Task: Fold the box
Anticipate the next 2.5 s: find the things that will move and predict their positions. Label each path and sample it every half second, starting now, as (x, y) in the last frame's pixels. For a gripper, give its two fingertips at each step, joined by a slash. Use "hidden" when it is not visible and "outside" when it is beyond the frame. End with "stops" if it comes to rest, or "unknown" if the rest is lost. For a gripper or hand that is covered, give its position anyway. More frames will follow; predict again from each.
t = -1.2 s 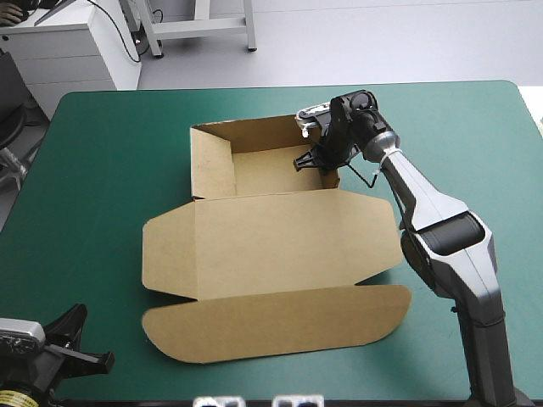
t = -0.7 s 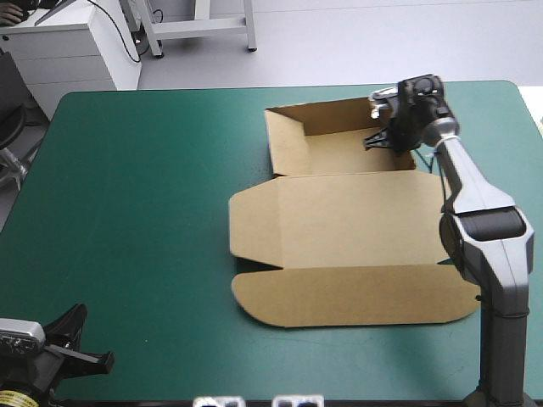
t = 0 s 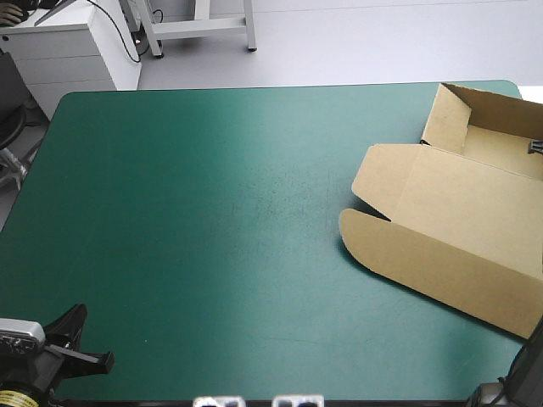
right gripper: outside (539, 170)/(541, 173) (535, 132)/(541, 123) (531, 94)/(541, 71) (519, 165)/(541, 129) (477, 292)/(515, 245)

